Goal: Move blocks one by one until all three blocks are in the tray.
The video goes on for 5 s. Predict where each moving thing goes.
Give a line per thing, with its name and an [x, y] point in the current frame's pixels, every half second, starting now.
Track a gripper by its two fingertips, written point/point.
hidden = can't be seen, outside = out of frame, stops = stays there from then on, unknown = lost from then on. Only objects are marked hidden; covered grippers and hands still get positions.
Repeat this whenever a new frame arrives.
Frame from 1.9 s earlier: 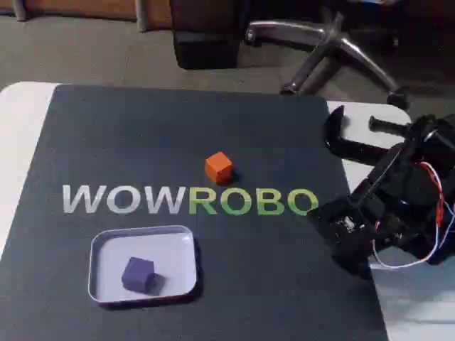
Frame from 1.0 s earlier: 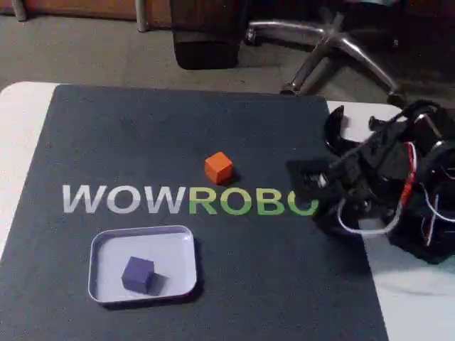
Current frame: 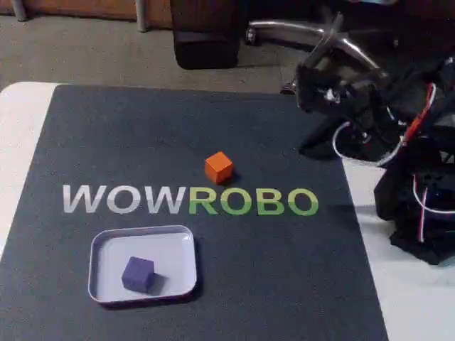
orange cube: [218, 168] [218, 168] [218, 168] [218, 168] [218, 168] [218, 168] [218, 168] [218, 168] [211, 162] [208, 159] [198, 171]
gripper: [300, 154]/[300, 154] [235, 118]/[235, 118] [217, 123]/[217, 123] [232, 138]/[234, 141] [236, 150]/[255, 172] [211, 159]/[229, 186] [198, 151]/[215, 182] [201, 145]/[221, 174] [204, 148]/[222, 171] [205, 150]/[214, 163] [199, 160]/[207, 174]

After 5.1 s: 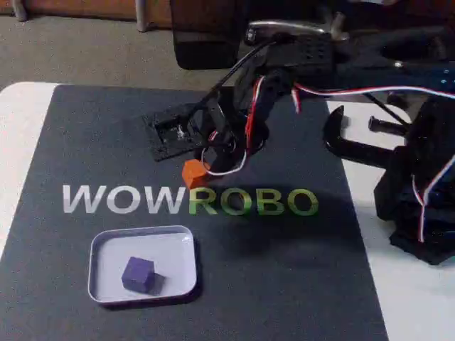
orange cube: [196, 174] [181, 178] [179, 192] [171, 212] [159, 245] [154, 258] stops
gripper: [195, 162]/[202, 178] [184, 165]/[185, 182] [183, 181]/[184, 198] [175, 199]/[177, 218] [182, 191]/[196, 274] [209, 170]/[226, 238] [236, 151]/[241, 195] [281, 155]/[288, 197] [285, 173]/[288, 185] [290, 188]/[290, 189] [311, 209]/[311, 209]

